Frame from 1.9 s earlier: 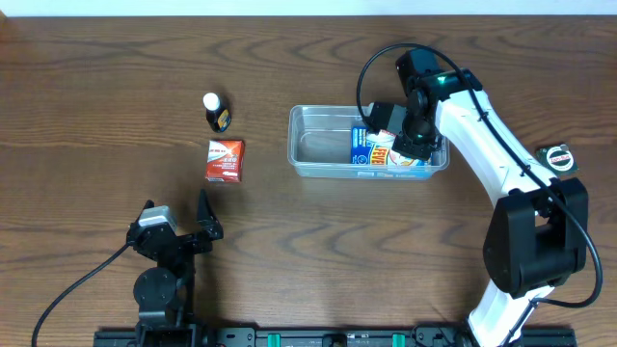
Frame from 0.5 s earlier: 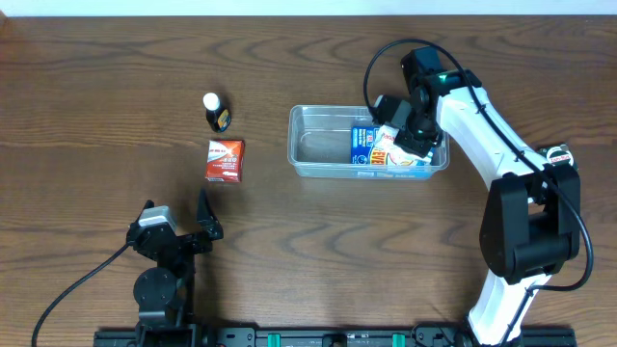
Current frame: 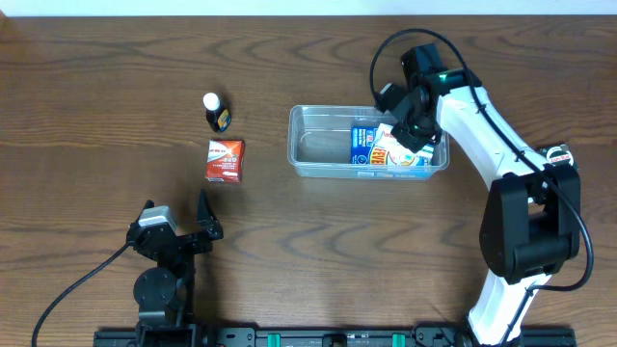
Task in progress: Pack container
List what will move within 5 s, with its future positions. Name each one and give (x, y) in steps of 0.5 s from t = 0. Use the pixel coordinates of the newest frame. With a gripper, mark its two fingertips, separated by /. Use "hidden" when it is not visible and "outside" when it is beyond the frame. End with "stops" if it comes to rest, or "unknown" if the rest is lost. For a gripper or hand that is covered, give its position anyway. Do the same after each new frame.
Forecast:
robot's right gripper: (407, 140)/(414, 132) (410, 147)/(410, 147) (408, 158)/(408, 158) (409, 154)/(409, 154) (411, 159)/(411, 159) (410, 156)/(410, 156) (412, 153)/(412, 153) (410, 151)/(410, 151) (408, 149)/(409, 149) (408, 152)/(408, 152) (420, 125)/(421, 125)

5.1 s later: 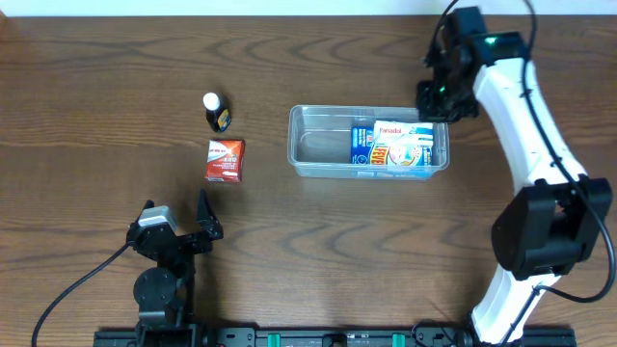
dark green box with round white label: hidden (556, 160) (556, 160) (556, 160) (556, 160) (554, 160) (546, 155) (537, 152) (531, 151) stops
robot's right gripper: (427, 117)/(429, 118) (506, 115)/(531, 121) (543, 139)/(585, 158) (534, 144)/(574, 159) (540, 146)/(583, 160) (543, 153)/(582, 169) (528, 145)/(560, 159) (515, 147)/(547, 161) (510, 152)/(545, 159) (518, 154)/(545, 159) (518, 152)/(542, 158)

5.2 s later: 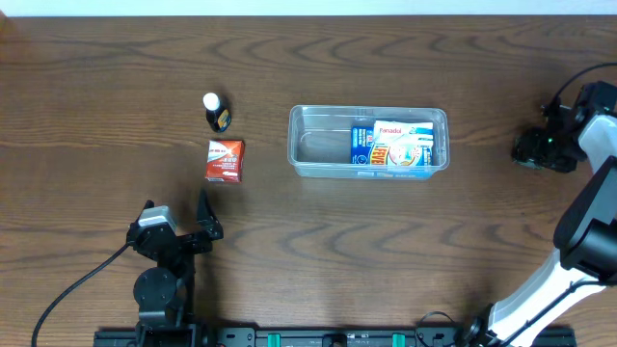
dark green box with round white label: (528, 152) (510, 119) (473, 122) (431, 133) (399, 144) (402, 150) (408, 157) (410, 159) stops
robot's right gripper: (516, 154)/(540, 161) (507, 118)/(533, 126) (415, 118)/(442, 119) (386, 129)/(414, 128) (387, 151)/(416, 150) (395, 158)/(424, 158) (399, 165)/(430, 164) (398, 164)/(432, 164) (419, 163)/(419, 163) (475, 139)/(490, 142) (497, 137)/(547, 154)

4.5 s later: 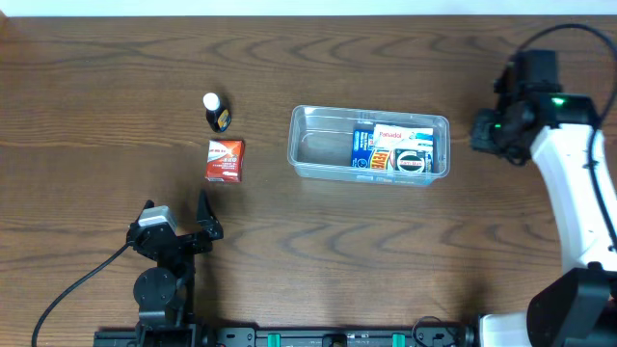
robot's left gripper: (151, 202)/(201, 192) (151, 202)/(201, 192) (151, 202)/(201, 192) (164, 200)/(212, 194) (163, 165)/(214, 156) (182, 167)/(229, 159) (189, 159)/(233, 154) (211, 147)/(249, 152) (211, 153)/(245, 157) (215, 162)/(245, 166) (212, 160)/(244, 163)
robot's right gripper: (475, 139)/(490, 142) (497, 137)/(547, 154) stops

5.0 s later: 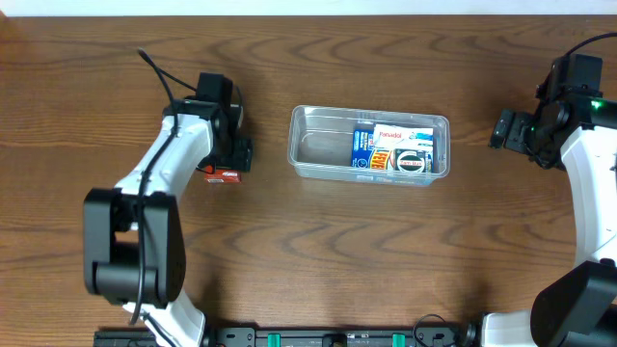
robot's left gripper: (212, 160)/(244, 163) (204, 150)/(242, 152) (204, 157)/(242, 159) (206, 163)/(243, 165) (208, 165)/(242, 166) (208, 170)/(241, 172) (209, 177)/(239, 179) (210, 175)/(246, 175) (213, 169)/(245, 168) (215, 171)/(242, 169) (208, 153)/(237, 150)

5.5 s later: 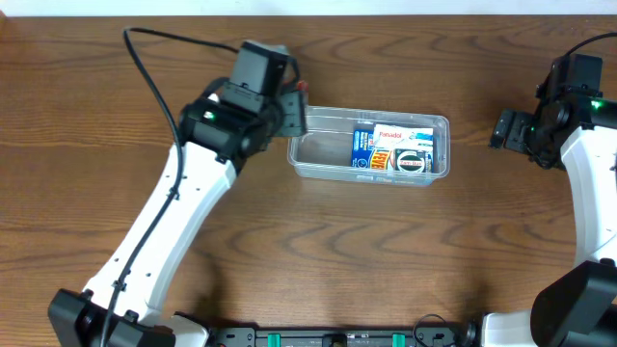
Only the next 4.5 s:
small red box: (286, 104) hidden (336, 146) (339, 146) (340, 147) (338, 147) stops
robot's left gripper: (272, 106)/(302, 107) (332, 126)/(359, 129) (327, 135)/(353, 138) (323, 142)/(348, 146) (323, 143)/(348, 147) (318, 143)/(352, 147) (319, 143)/(352, 147) (325, 141)/(331, 142) (312, 136)/(315, 137) (313, 137)/(314, 137)

